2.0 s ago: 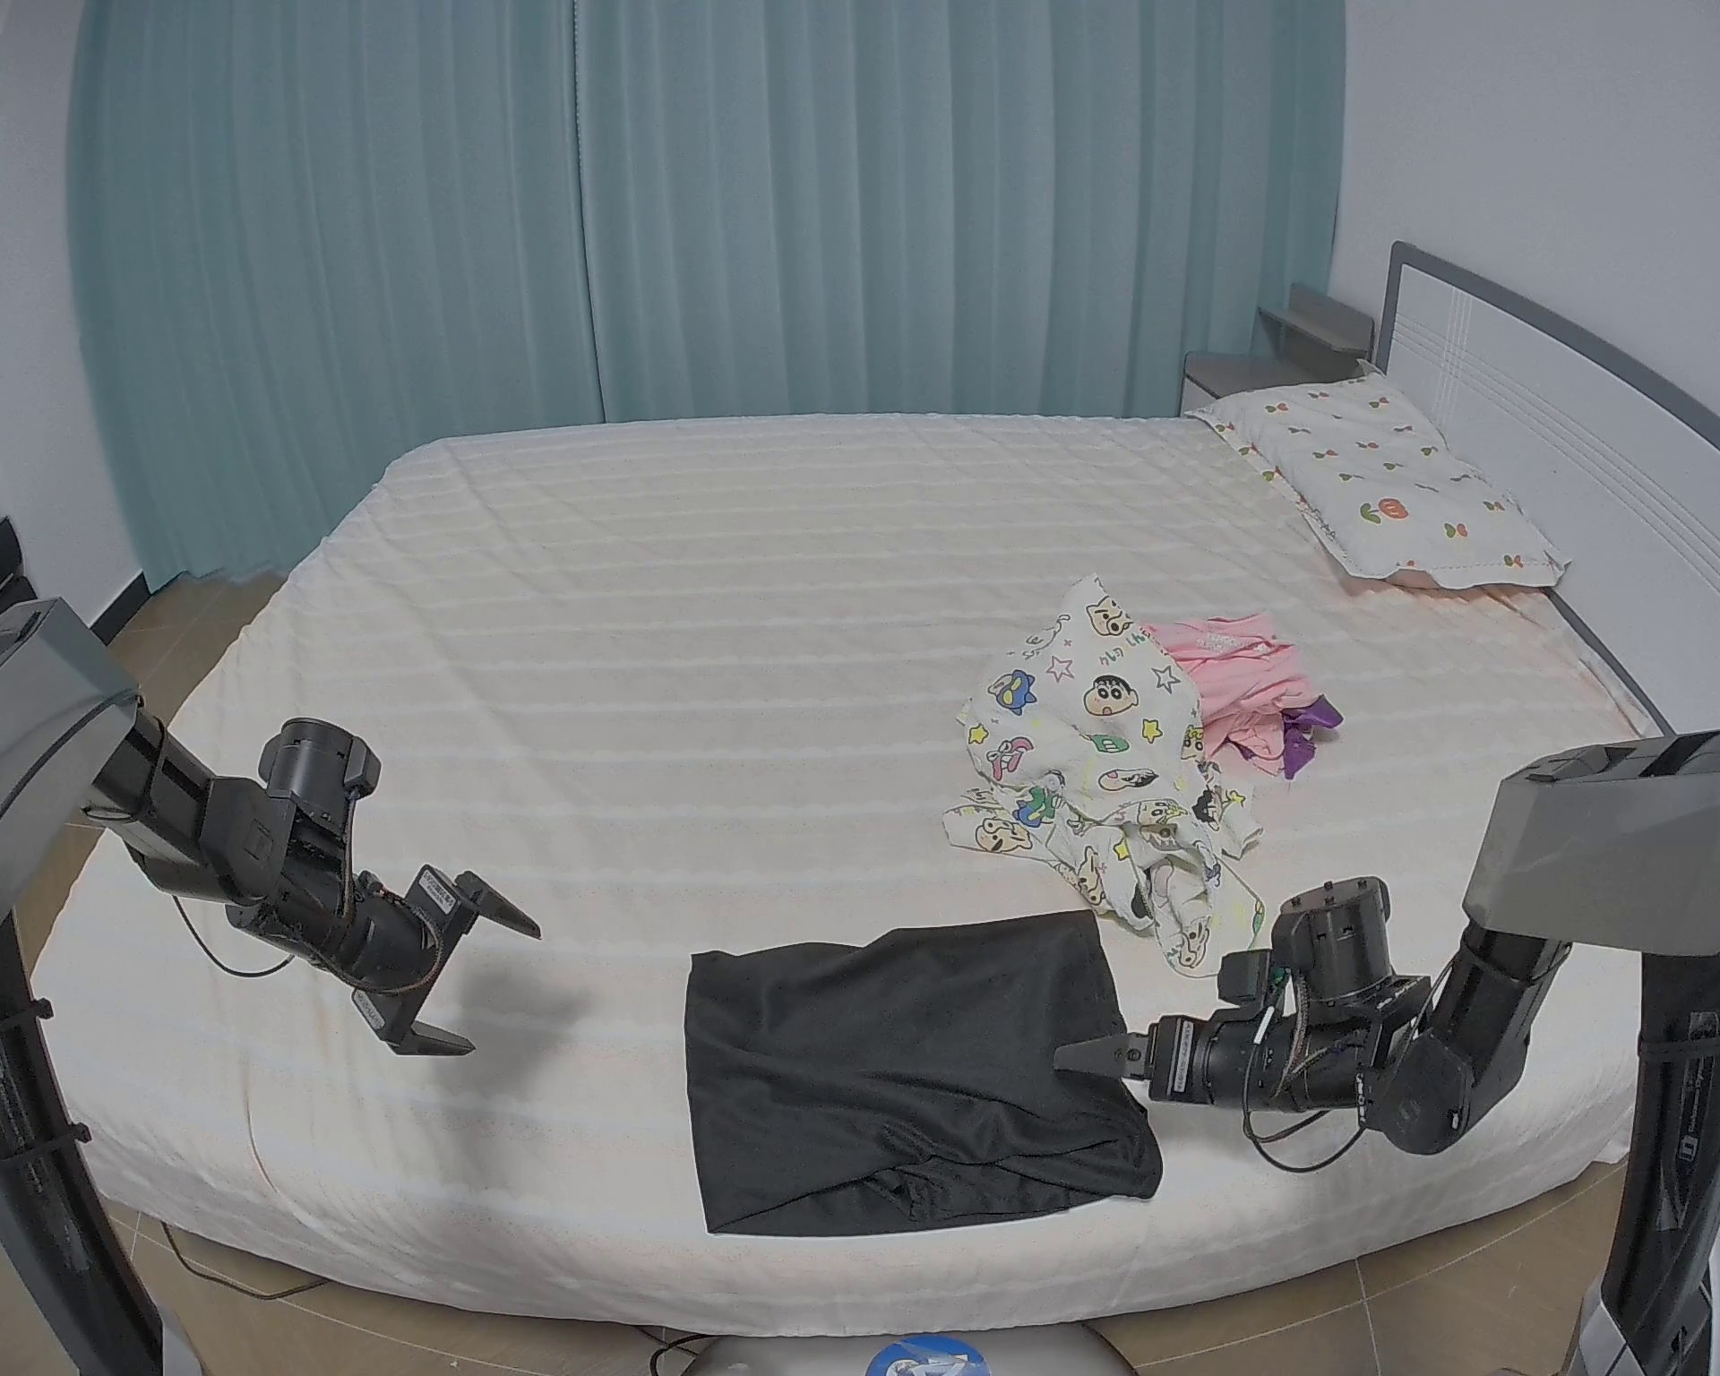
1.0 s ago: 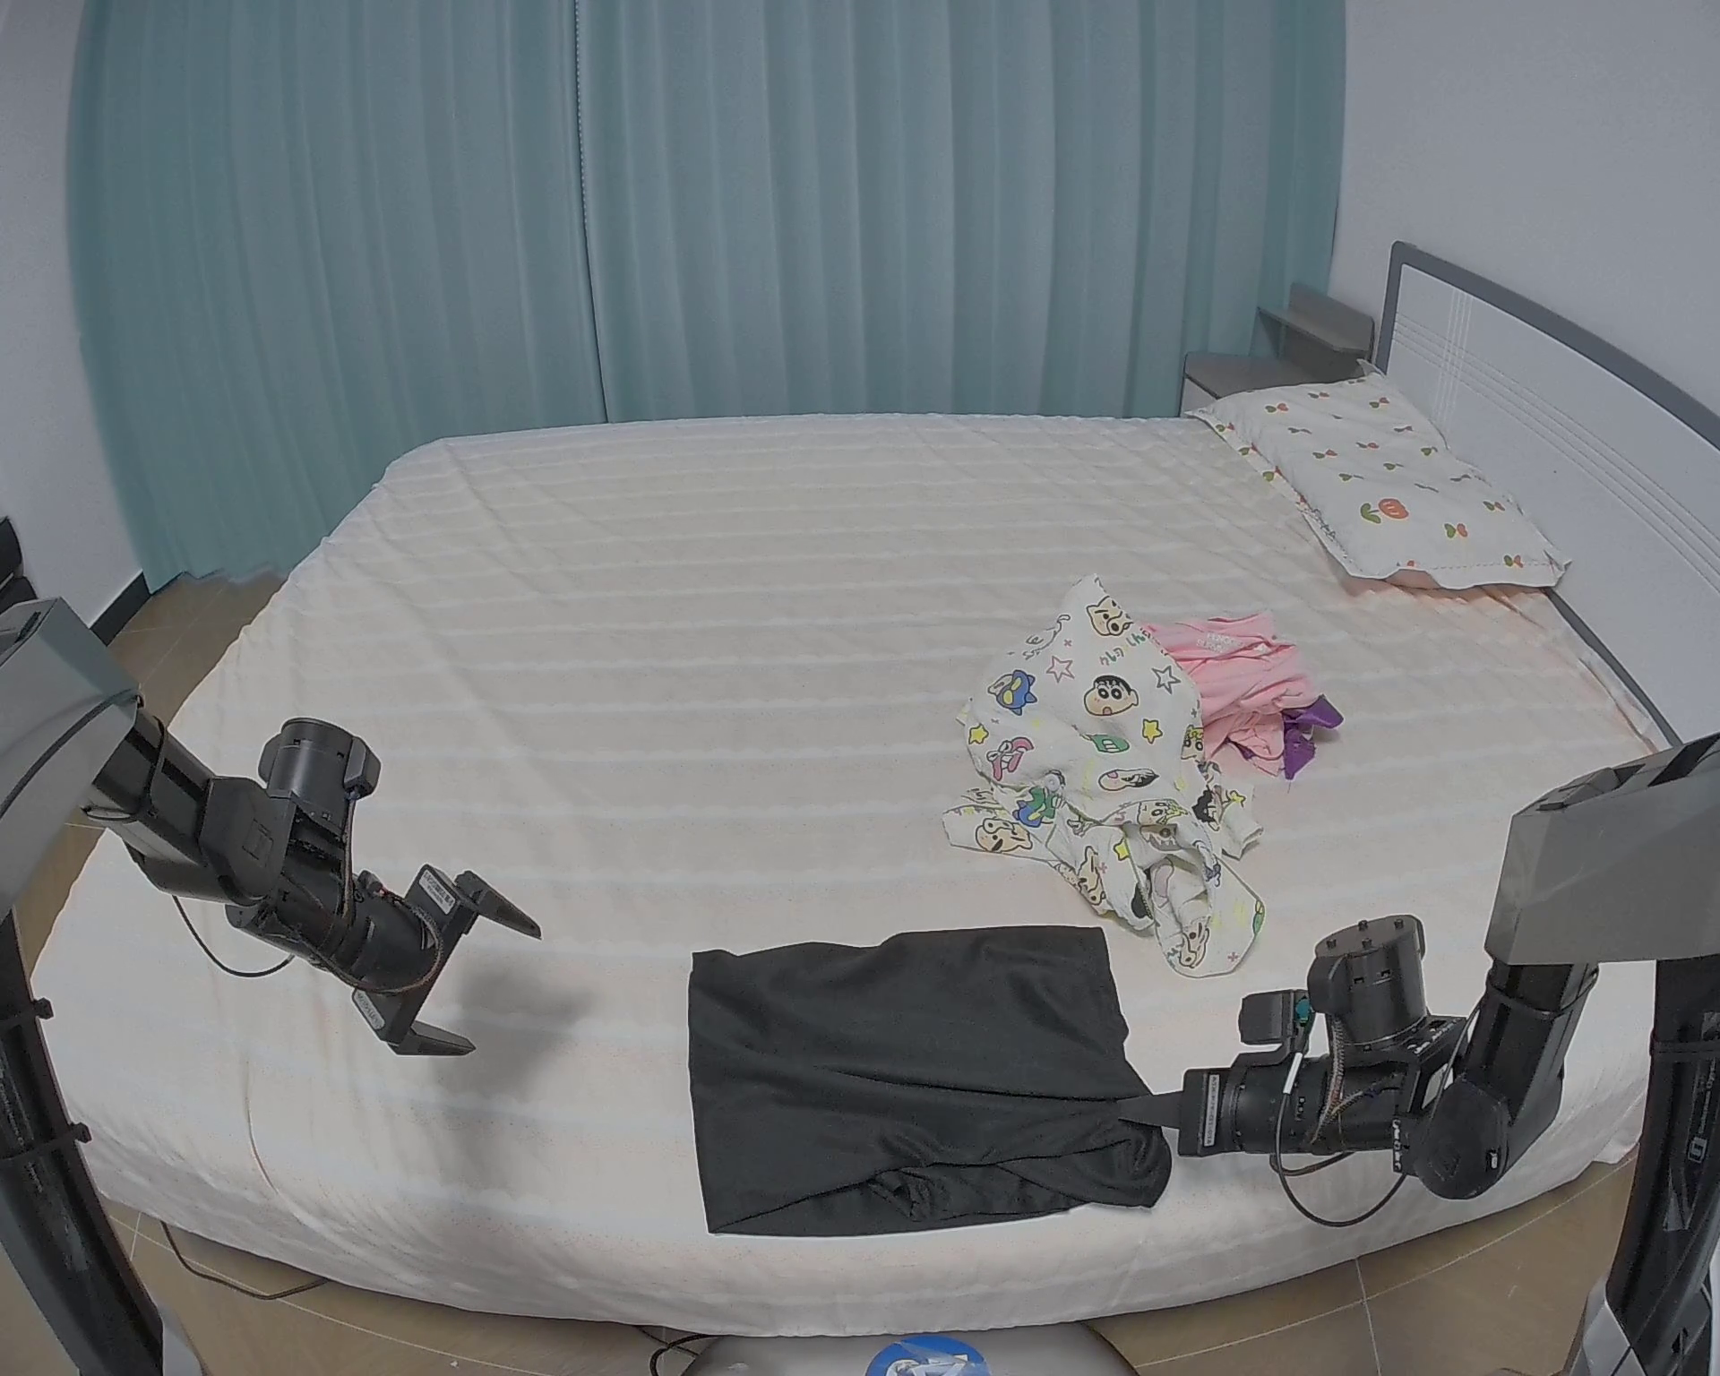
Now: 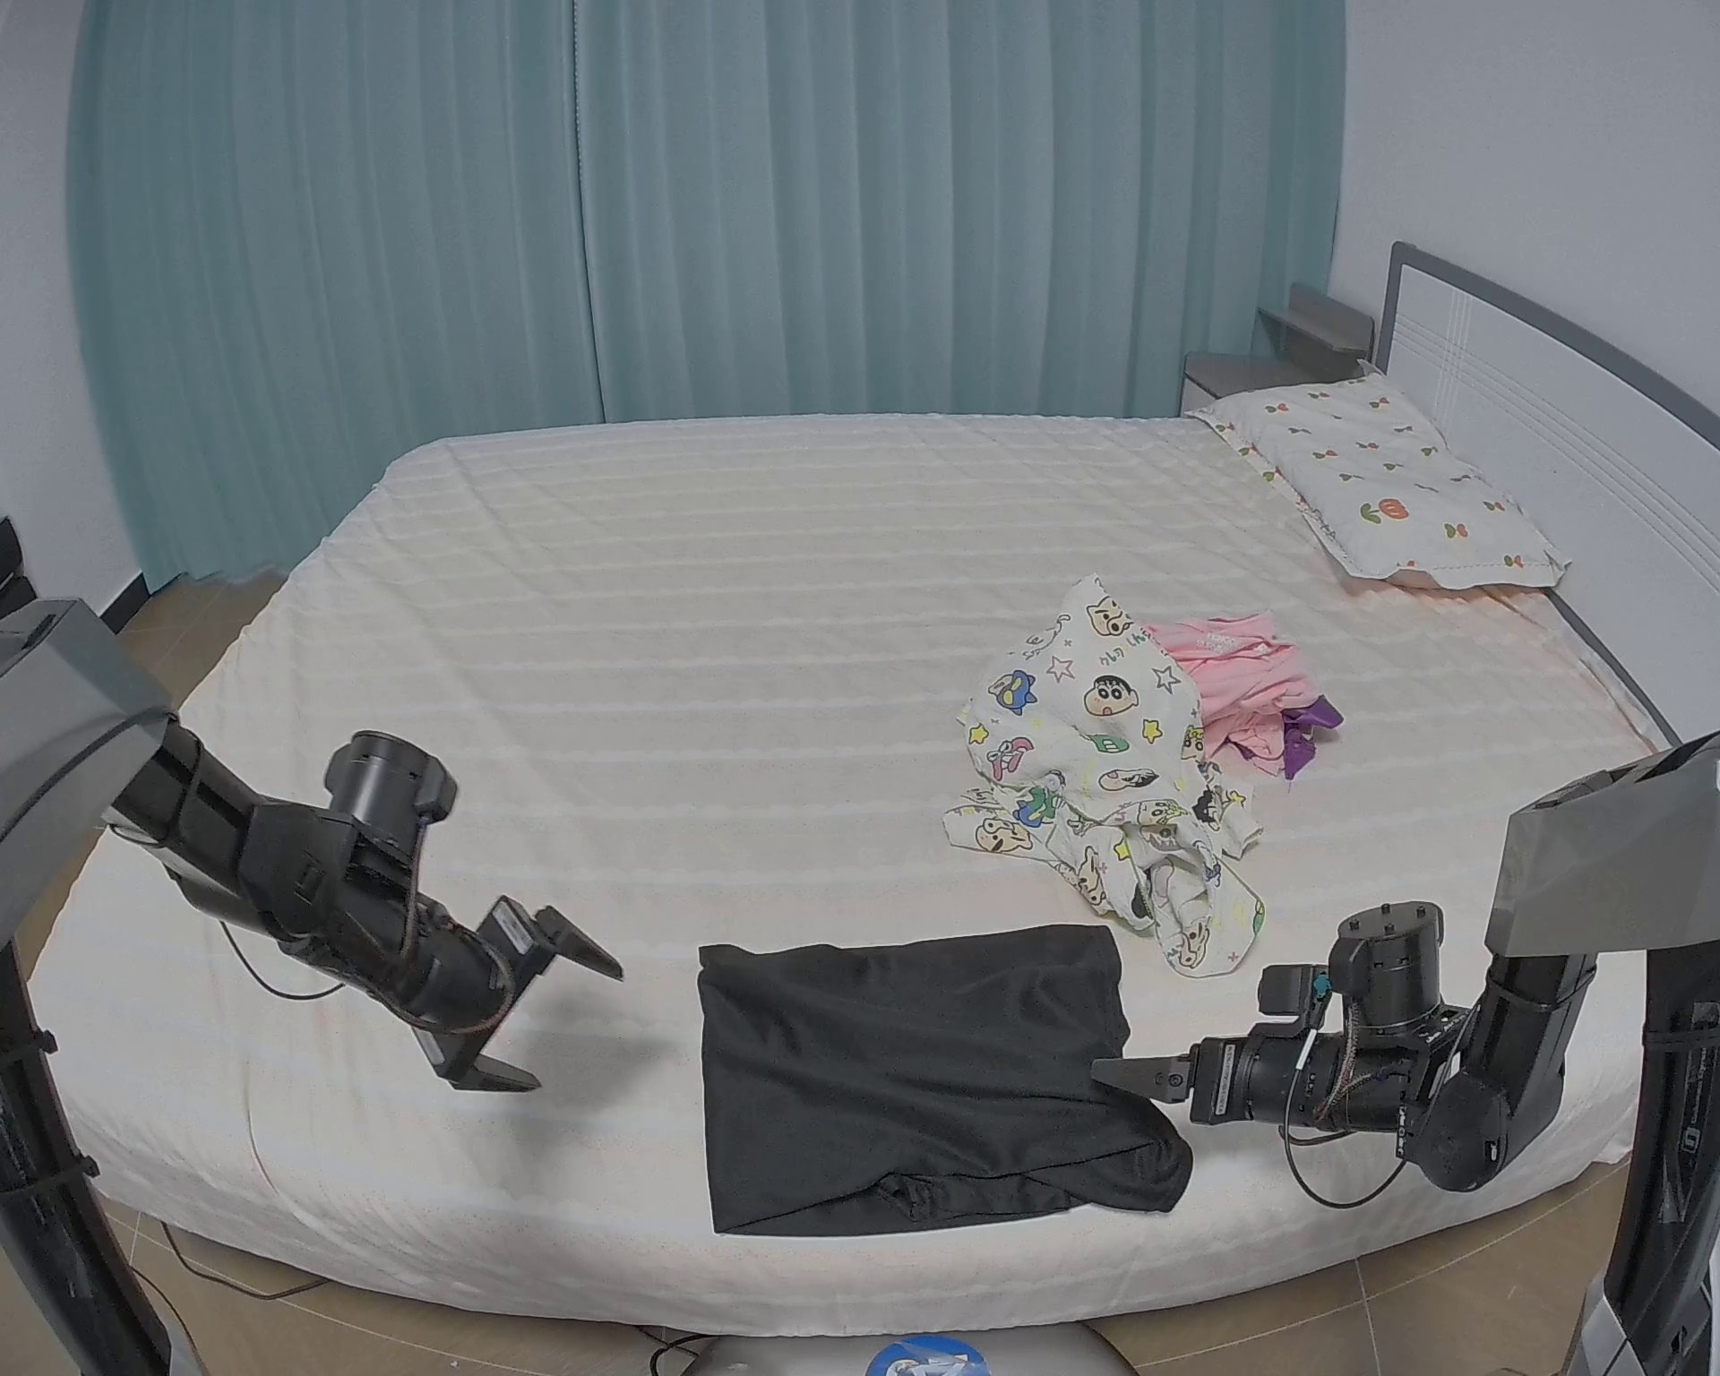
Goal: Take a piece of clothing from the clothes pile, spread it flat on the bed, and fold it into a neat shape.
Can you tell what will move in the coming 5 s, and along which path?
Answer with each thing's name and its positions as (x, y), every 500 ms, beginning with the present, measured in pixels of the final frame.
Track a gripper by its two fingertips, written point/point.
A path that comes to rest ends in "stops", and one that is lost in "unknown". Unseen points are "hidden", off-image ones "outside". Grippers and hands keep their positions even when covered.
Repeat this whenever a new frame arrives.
black garment: (927, 1083) (927, 1083) (927, 1083) (925, 1083) (908, 1086) (897, 1093) (900, 1101) (899, 1112) (898, 1125) (899, 1144) (900, 1160)
robot's left gripper: (555, 1086)/(641, 984) (646, 1164)/(772, 1132) (691, 1200)/(820, 1212) (739, 1204)/(751, 1206) (689, 1209)/(698, 1209) (685, 1213)/(694, 1213) (662, 1220)/(702, 1220) (590, 1148)/(711, 1120) (613, 1068)/(725, 1010) (640, 1061)/(748, 1008) (685, 1031)/(692, 1027)
robot's right gripper: (1100, 1057)/(1183, 1053) (1086, 1077)/(1171, 1074) (1075, 1101)/(1161, 1095) (1074, 1111)/(1160, 1105) (1107, 1123)/(1121, 1123) (1123, 1122)/(1127, 1122) (1123, 1142)/(1137, 1138) (1098, 1059)/(1173, 1056) (1072, 1025)/(1150, 1034) (1038, 1031)/(1117, 1043) (1074, 1015)/(1078, 1017)

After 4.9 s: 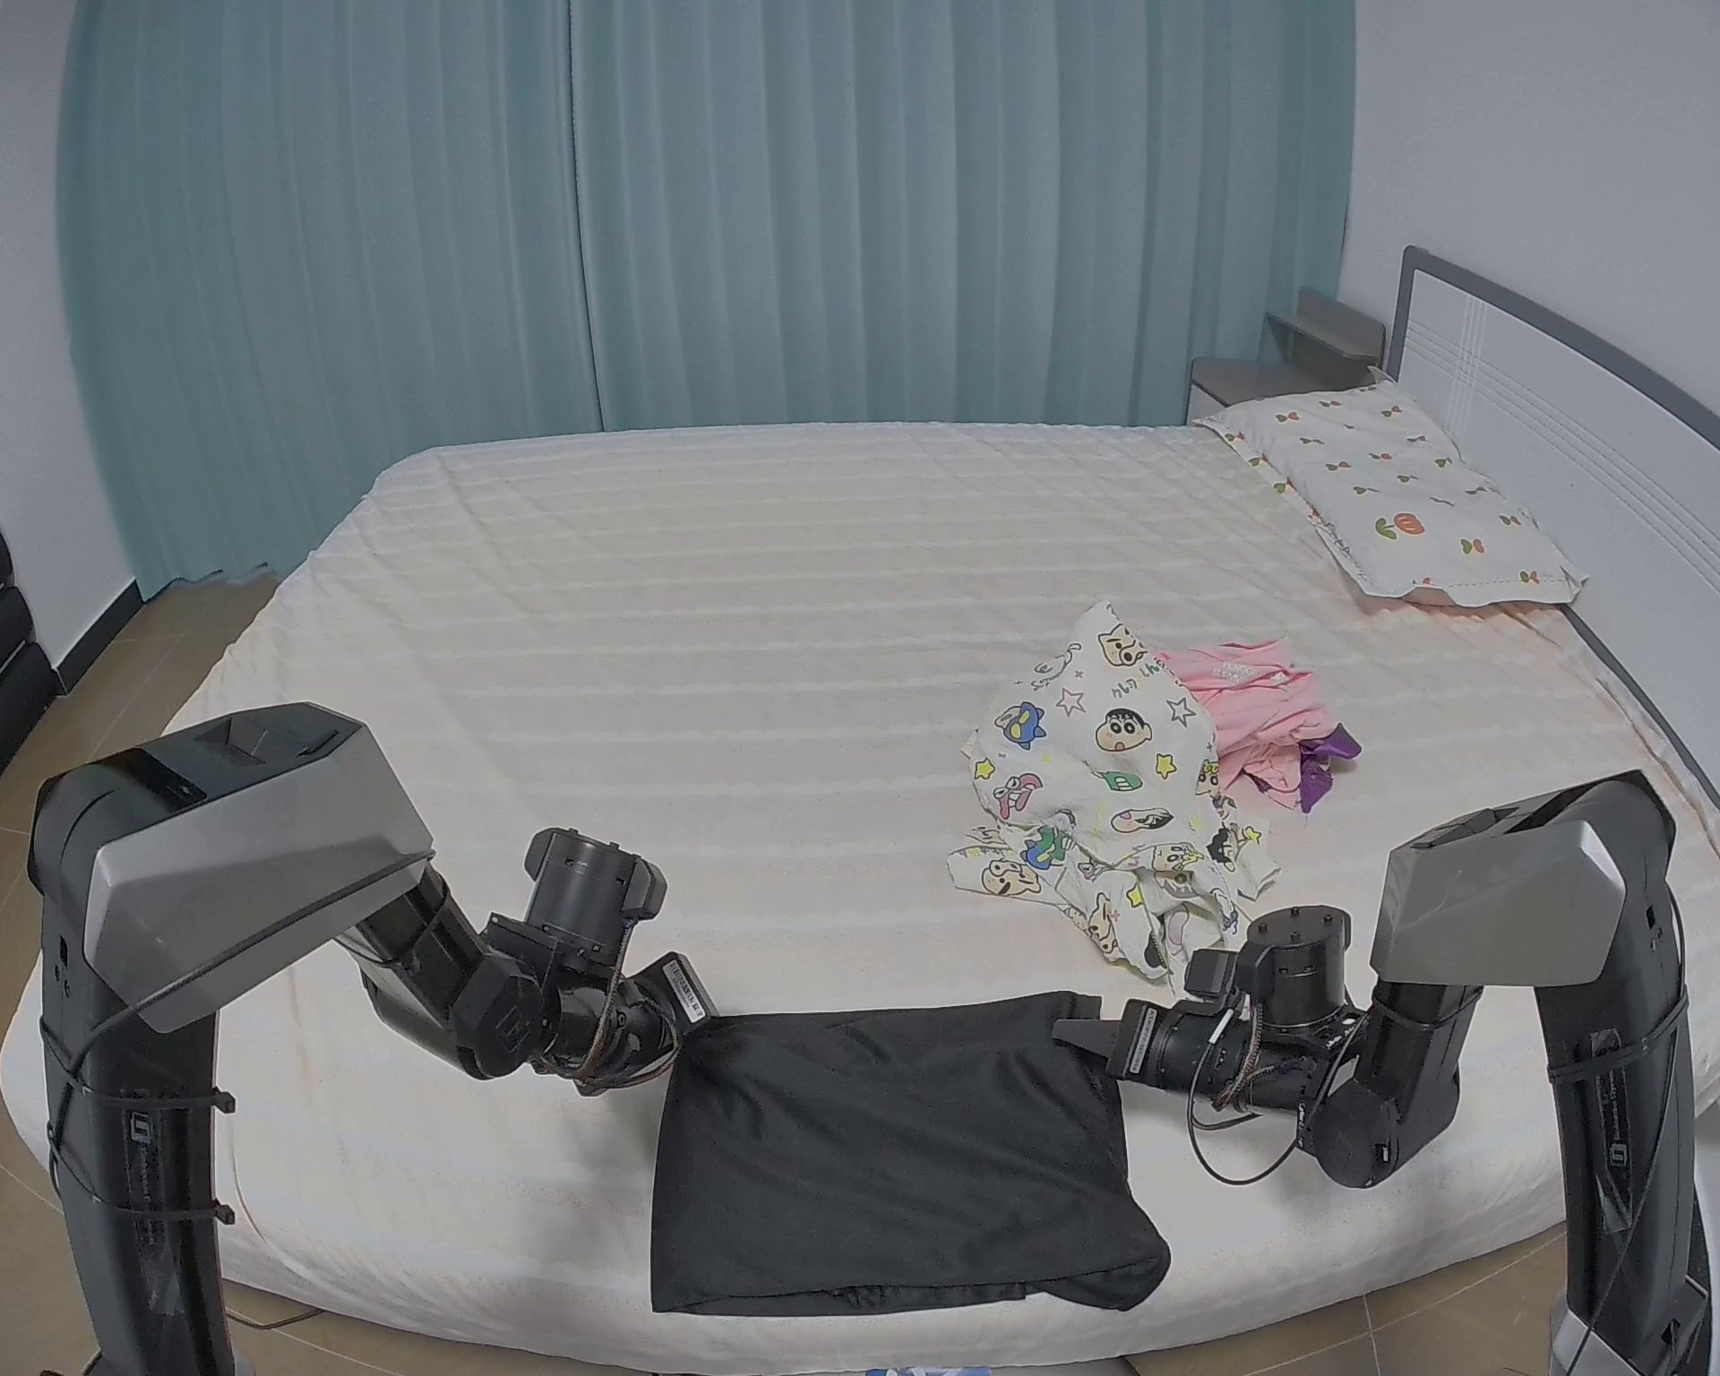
black garment: (900, 1161) (899, 1154) (902, 1148) (896, 1152) (895, 1153) (897, 1153) (900, 1153) (898, 1153) (898, 1153) (898, 1136) (898, 1110)
robot's left gripper: (687, 1031)/(693, 1027) (676, 1032)/(682, 1028) (675, 1033)/(682, 1029) (653, 1051)/(706, 1017) (632, 1066)/(730, 998) (632, 1062)/(727, 989) (632, 1061)/(727, 988) (632, 1102)/(739, 1052) (638, 1149)/(753, 1120) (669, 1153)/(787, 1117) (673, 1108)/(789, 1070)
robot's right gripper: (1067, 1018)/(1078, 1021) (1104, 991)/(1108, 993) (1114, 963)/(1118, 965) (1072, 963)/(1128, 983) (1091, 1112)/(1174, 1107) (1074, 1226)/(1135, 1198) (1130, 1224)/(1138, 1220) (1135, 1175)/(1217, 1154) (1255, 1044)/(1335, 1087) (1280, 1018)/(1355, 1074) (1272, 1021)/(1347, 1077)

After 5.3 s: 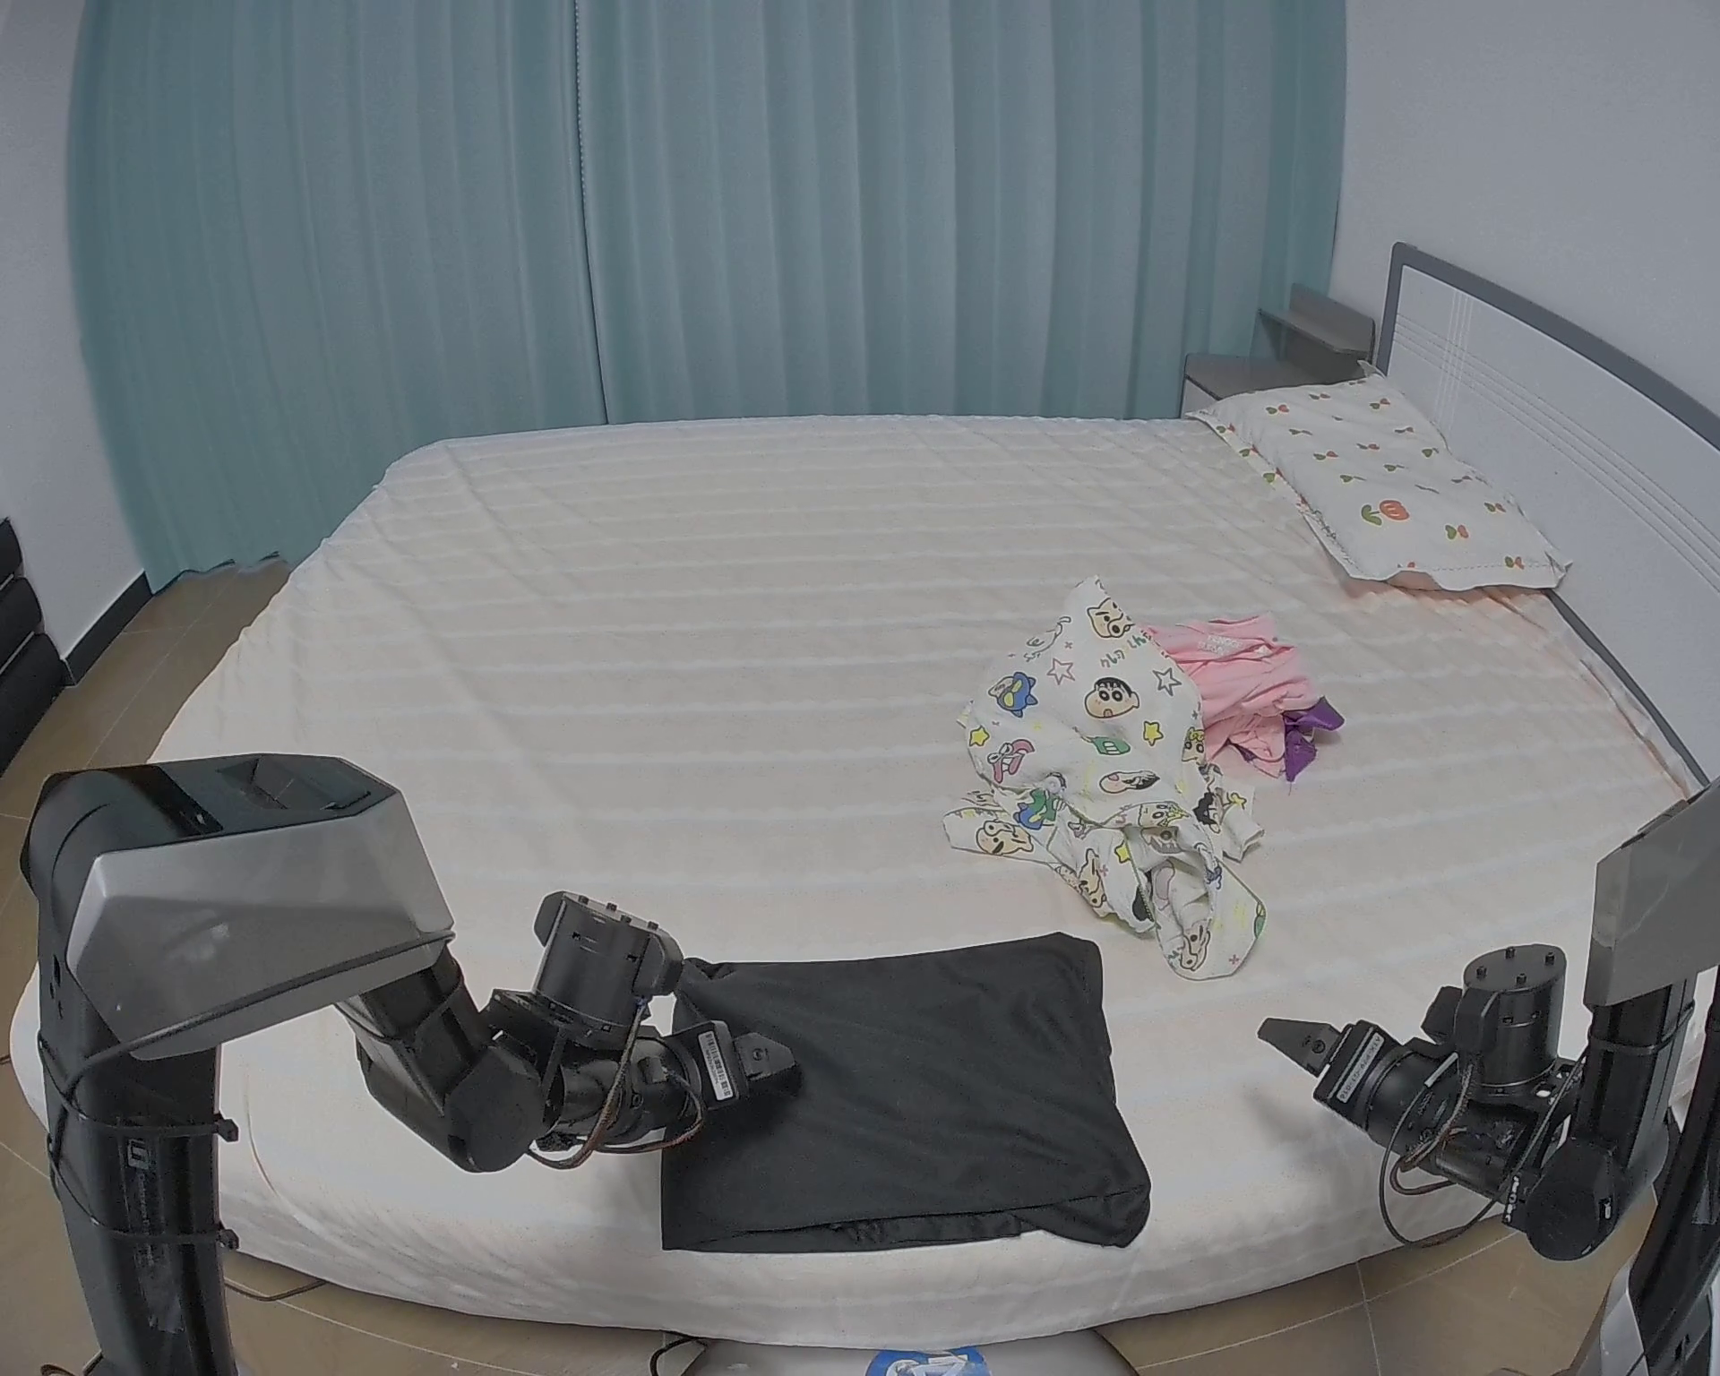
black garment: (898, 1097) (898, 1097) (892, 1094) (887, 1097) (895, 1102) (876, 1107) (879, 1110) (881, 1117) stops
robot's left gripper: (674, 1091)/(787, 1053) (698, 1089)/(773, 1069) (702, 1071)/(709, 1068) (694, 1073)/(701, 1070) (687, 1073)/(694, 1070) (671, 1067)/(678, 1064) (670, 1076)/(676, 1073) (641, 1123)/(729, 1093) (639, 1034)/(744, 987) (686, 1013)/(714, 1001) (687, 997)/(694, 994)
robot's right gripper: (1270, 1021)/(1345, 1077) (1263, 1022)/(1338, 1078) (1255, 1032)/(1330, 1086) (1255, 1033)/(1330, 1088) (1254, 1033)/(1330, 1087) (1256, 1032)/(1332, 1087) (1255, 1036)/(1331, 1090) (1221, 1010)/(1298, 1063) (1088, 999)/(1175, 1039) (1028, 985)/(1116, 1022) (1026, 970)/(1069, 989)

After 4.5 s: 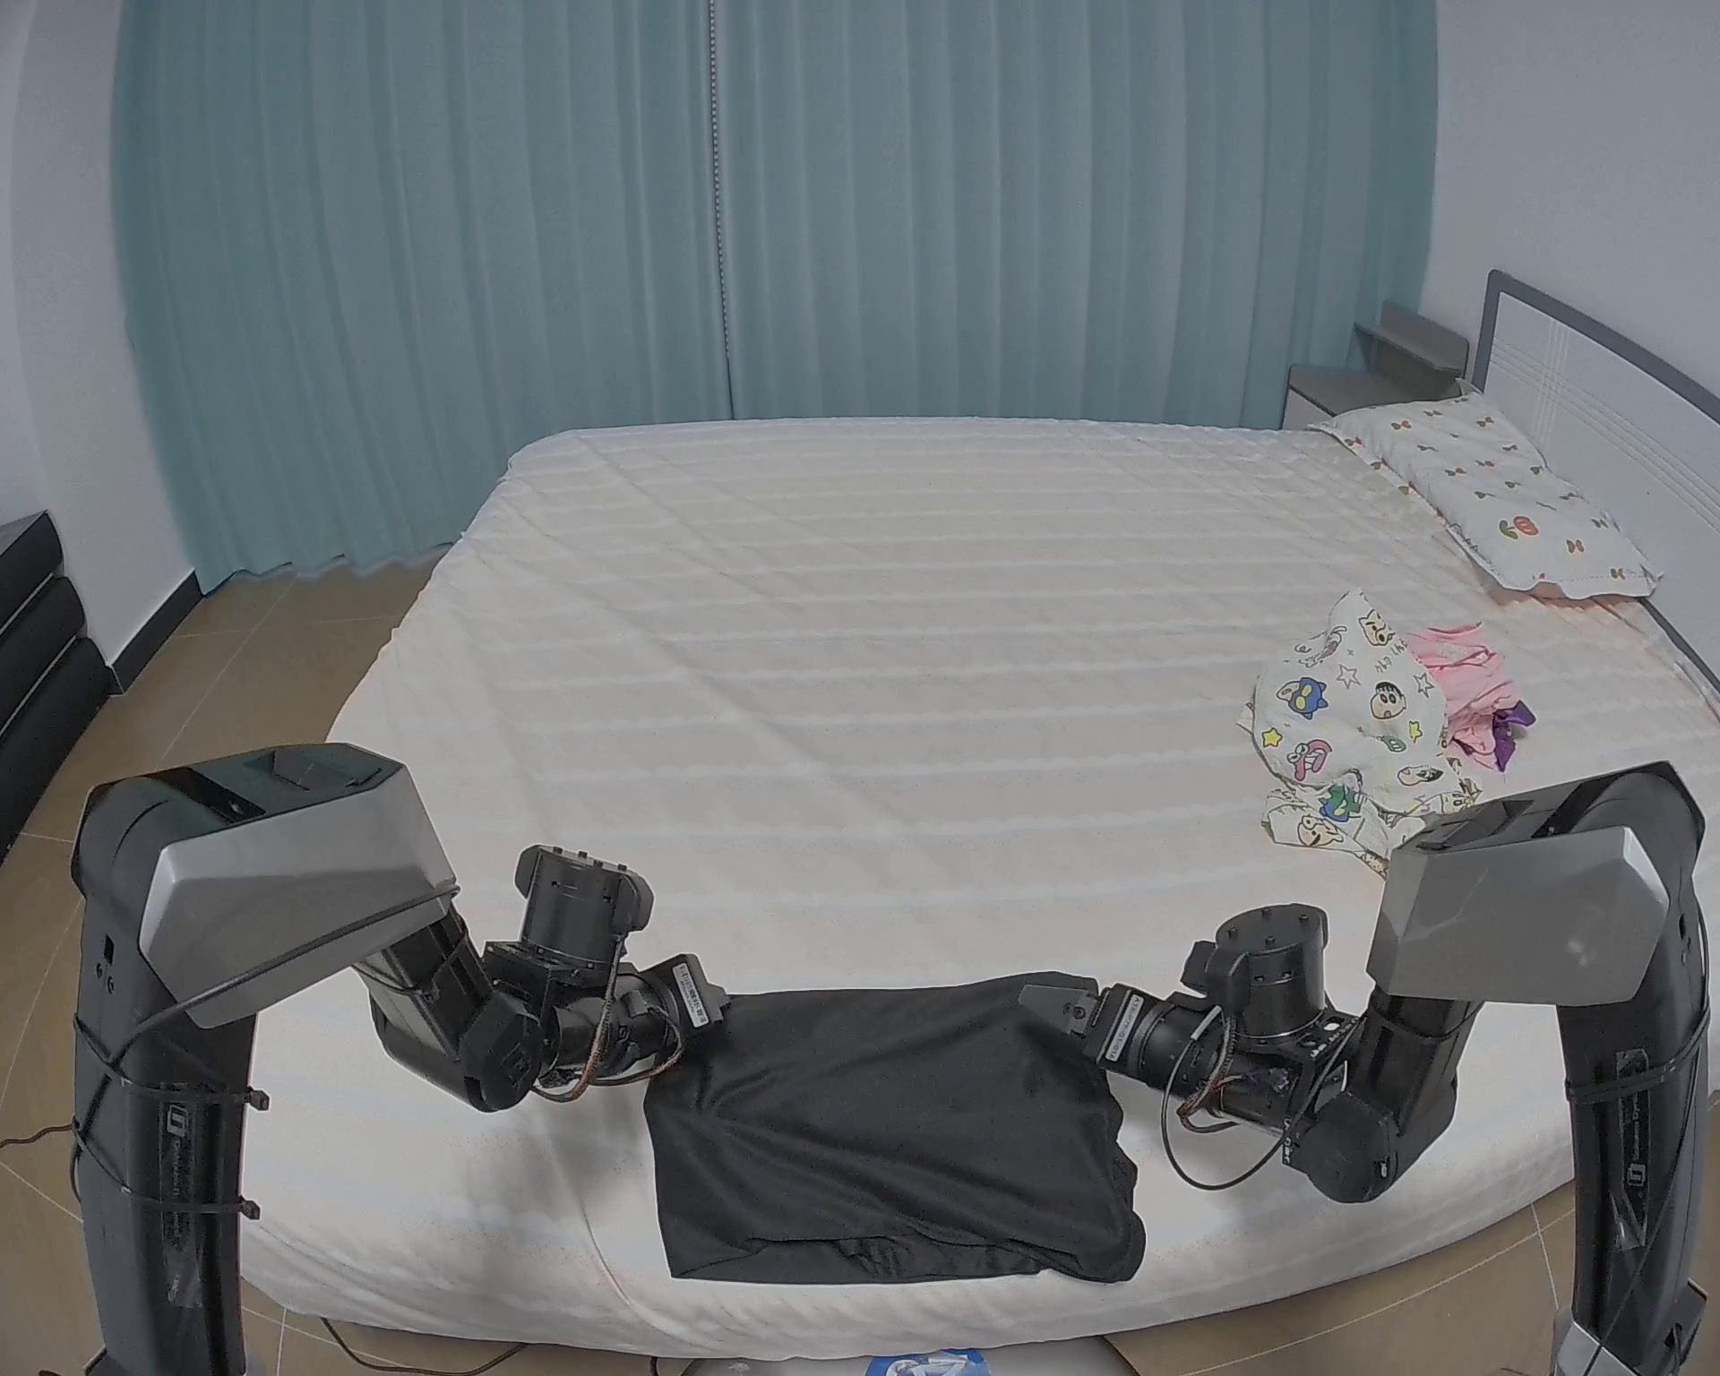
black garment: (887, 1131) (889, 1127) (892, 1122) (894, 1119) (890, 1122) (890, 1100) stops
robot's left gripper: (686, 1013)/(714, 1001) (687, 997)/(694, 994) (673, 993)/(680, 990) (672, 997)/(679, 993) (627, 1022)/(723, 966) (613, 1106)/(717, 1058) (627, 1148)/(742, 1123) (657, 1190)/(771, 1177) (687, 1210)/(694, 1210) (666, 1226)/(674, 1226) (663, 1224)/(670, 1224)
robot's right gripper: (1028, 985)/(1116, 1022) (1026, 970)/(1069, 989) (1073, 936)/(1078, 939) (1095, 924)/(1099, 927) (1060, 909)/(1140, 957) (1074, 998)/(1159, 1031) (1036, 1076)/(1128, 1094) (1042, 1105)/(1136, 1120) (1043, 1132)/(1135, 1144) (1034, 1150)/(1127, 1154) (1092, 1162)/(1097, 1162)

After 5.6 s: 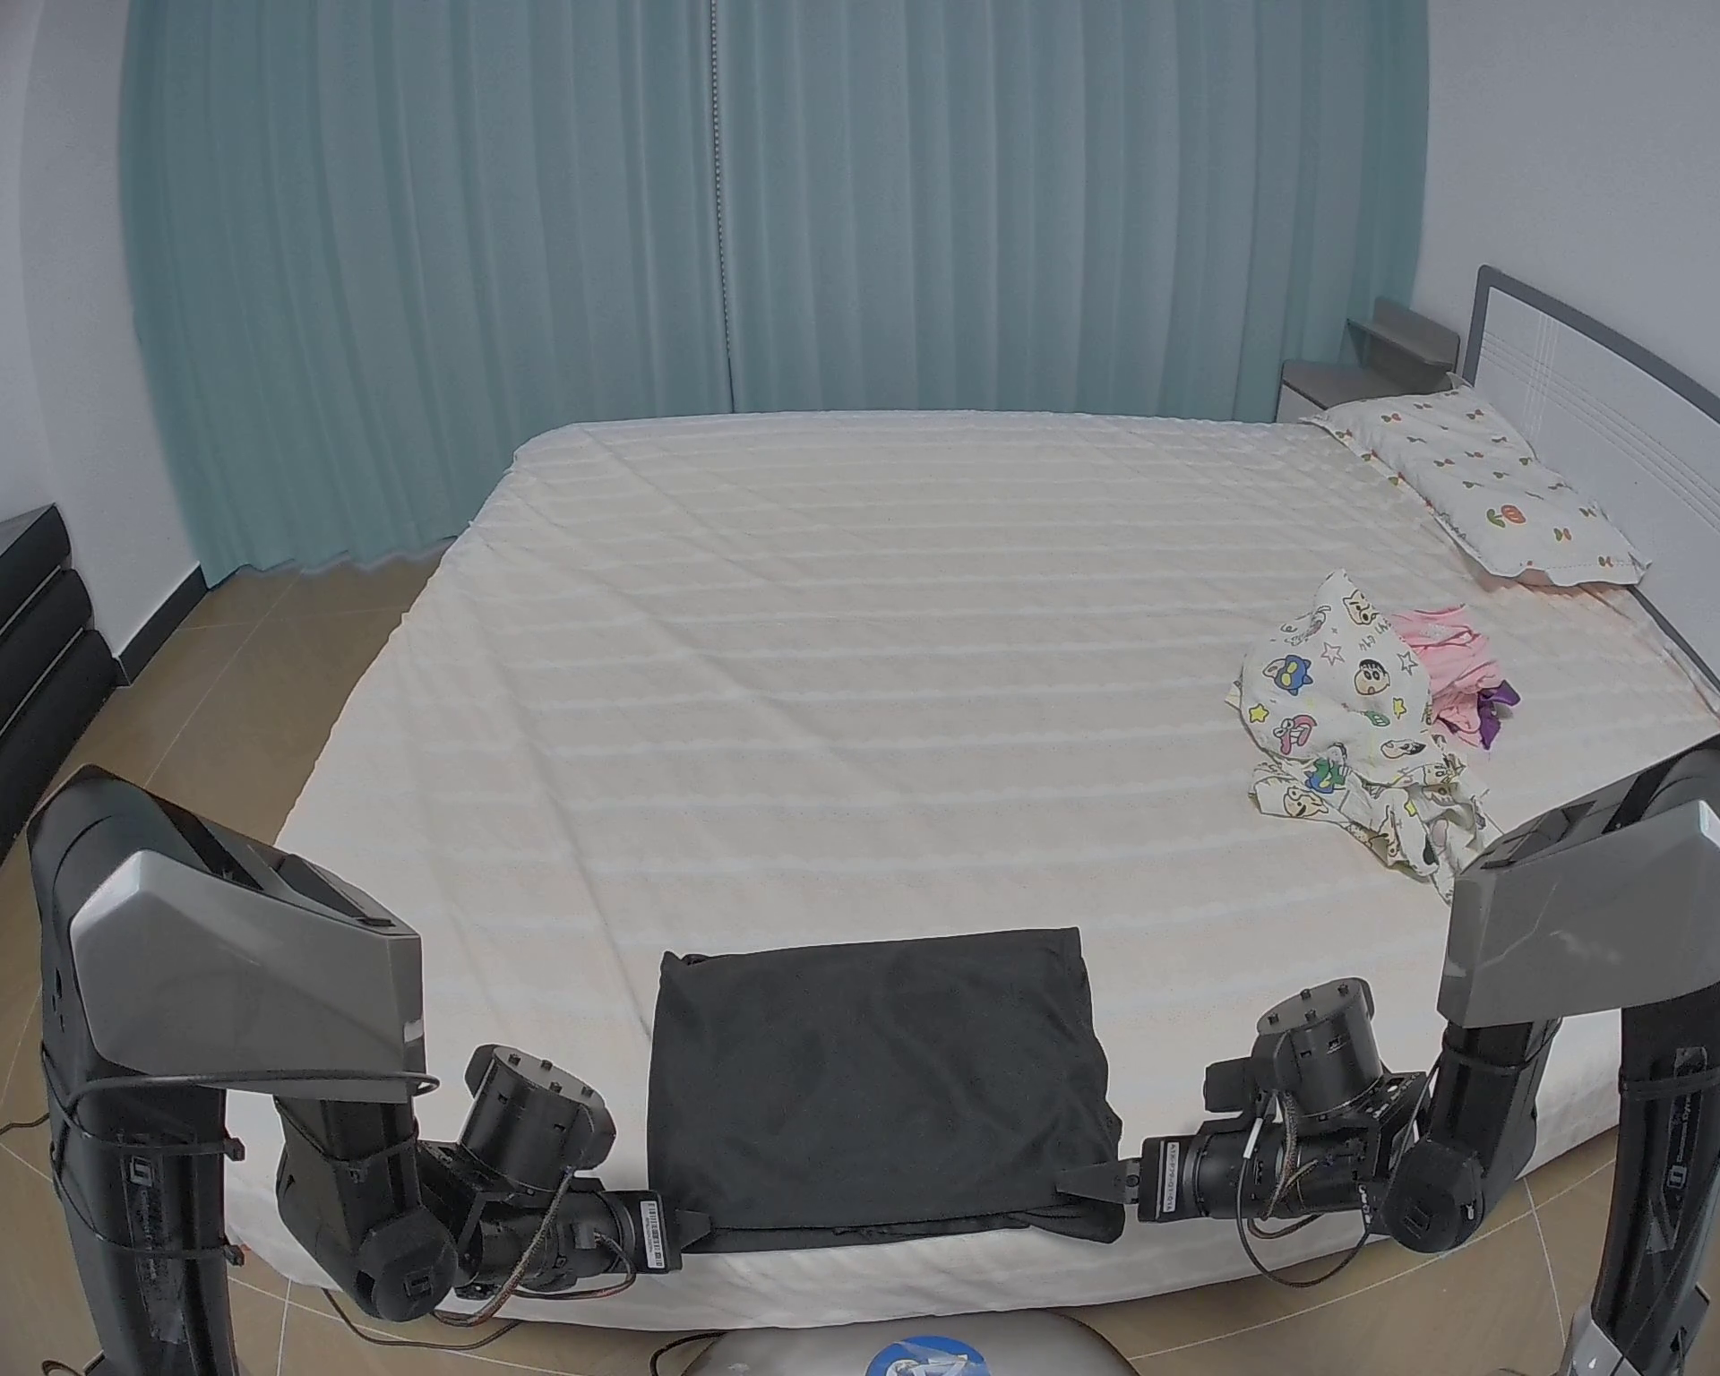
robot's left gripper: (628, 1222)/(714, 1221) (559, 1115)/(671, 1094) (428, 977)/(537, 934) (243, 933)/(353, 889) (34, 1040)/(134, 1037) outside/(66, 1046) (14, 1131)/(111, 1134) (36, 1152)/(135, 1160) (78, 1144)/(181, 1179) (56, 1110)/(156, 1154) (83, 1134)/(184, 1155)
robot's right gripper: (1060, 1167)/(1141, 1163) (1144, 1014)/(1233, 1026) (1372, 911)/(1453, 916) (1594, 1034)/(1674, 983) (1667, 1132)/outside (1631, 1168)/outside (1623, 1172)/outside (1655, 1150)/outside (1614, 1170)/(1706, 1104) (1590, 1190)/(1695, 1093) (1601, 1176)/(1700, 1096)

